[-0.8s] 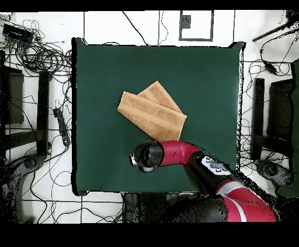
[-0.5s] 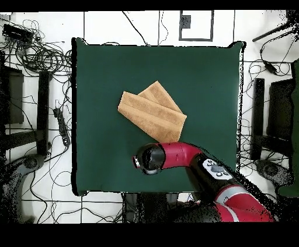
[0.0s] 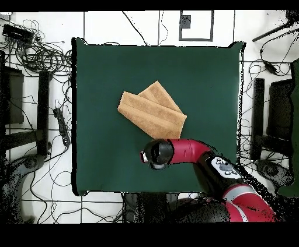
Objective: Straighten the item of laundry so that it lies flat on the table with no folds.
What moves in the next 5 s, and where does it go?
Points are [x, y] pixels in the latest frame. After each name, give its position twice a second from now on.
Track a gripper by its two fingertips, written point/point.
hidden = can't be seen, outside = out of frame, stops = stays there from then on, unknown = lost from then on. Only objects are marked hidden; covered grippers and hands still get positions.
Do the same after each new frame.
gripper: [146, 157]/[154, 156] [145, 156]/[154, 155] [144, 155]/[153, 154] [145, 143]/[153, 142] [147, 129]/[157, 129] [142, 116]/[152, 116] [136, 113]/[144, 113] stops

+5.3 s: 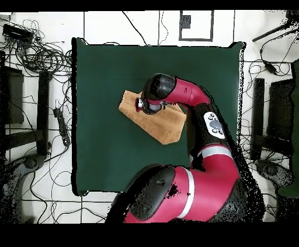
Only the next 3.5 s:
gripper: [138, 111]/[147, 112] [140, 110]/[148, 112] [141, 110]/[149, 111] [141, 110]/[149, 111] [141, 110]/[149, 111] [141, 110]/[149, 111] [141, 110]/[149, 111] [149, 111]/[149, 111]

